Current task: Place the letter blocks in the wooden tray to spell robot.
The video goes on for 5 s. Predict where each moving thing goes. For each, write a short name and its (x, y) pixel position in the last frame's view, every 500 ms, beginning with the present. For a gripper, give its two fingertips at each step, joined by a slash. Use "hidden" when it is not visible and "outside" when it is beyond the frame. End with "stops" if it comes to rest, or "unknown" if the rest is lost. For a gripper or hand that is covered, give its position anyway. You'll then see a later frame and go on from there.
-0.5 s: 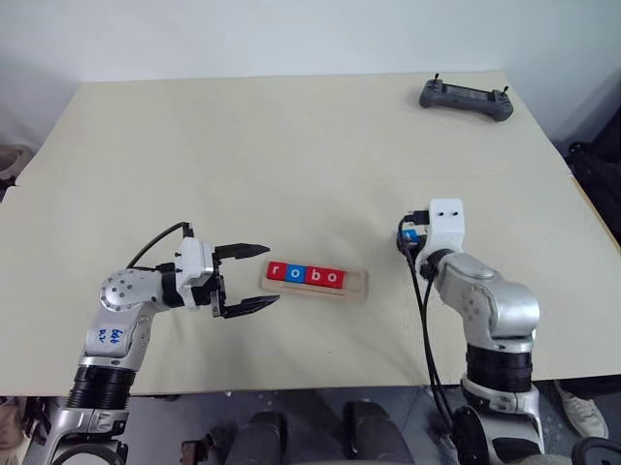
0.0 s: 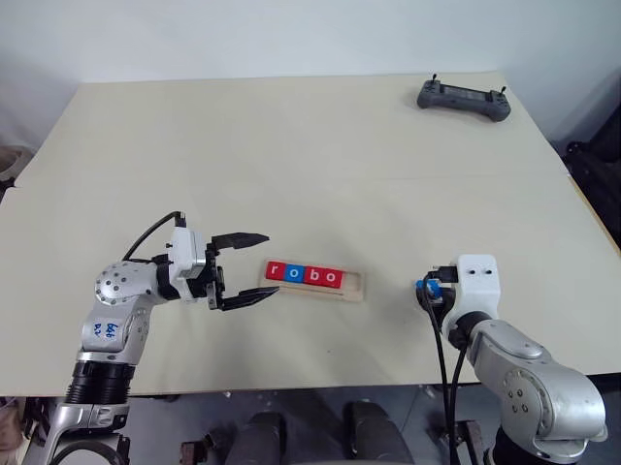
blue letter t block: (428, 290) (427, 290) (425, 291) (424, 292) (424, 292) (423, 289) (401, 278) (359, 277) (354, 278) stops
left gripper: (270, 238)/(279, 288) (259, 243)/(271, 292) (249, 249)/(262, 295) (241, 252)/(254, 298) (252, 255)/(264, 303) (256, 258)/(267, 306) (256, 258)/(268, 306) (259, 255)/(271, 304) stops
right gripper: (427, 284)/(424, 300) (441, 276)/(436, 302) (456, 268)/(448, 303) (457, 260)/(450, 303) (427, 269)/(431, 312) (413, 276)/(419, 303) (391, 267)/(394, 289) (353, 265)/(348, 284) (347, 267)/(343, 287) (357, 255)/(353, 284) (351, 263)/(348, 284)

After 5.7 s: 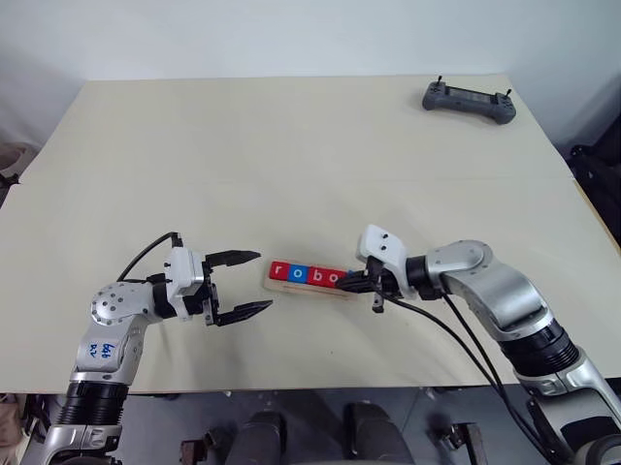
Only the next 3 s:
left gripper: (261, 255)/(273, 301) (261, 254)/(273, 300) (265, 254)/(277, 300) (264, 253)/(276, 300) (240, 252)/(253, 297) (208, 256)/(220, 300) (202, 257)/(213, 301)
right gripper: (337, 281)/(335, 285) (341, 287)/(339, 291) (355, 285)/(353, 290) (352, 286)/(350, 290) (395, 281)/(392, 294) (438, 273)/(431, 307) (442, 267)/(434, 315)

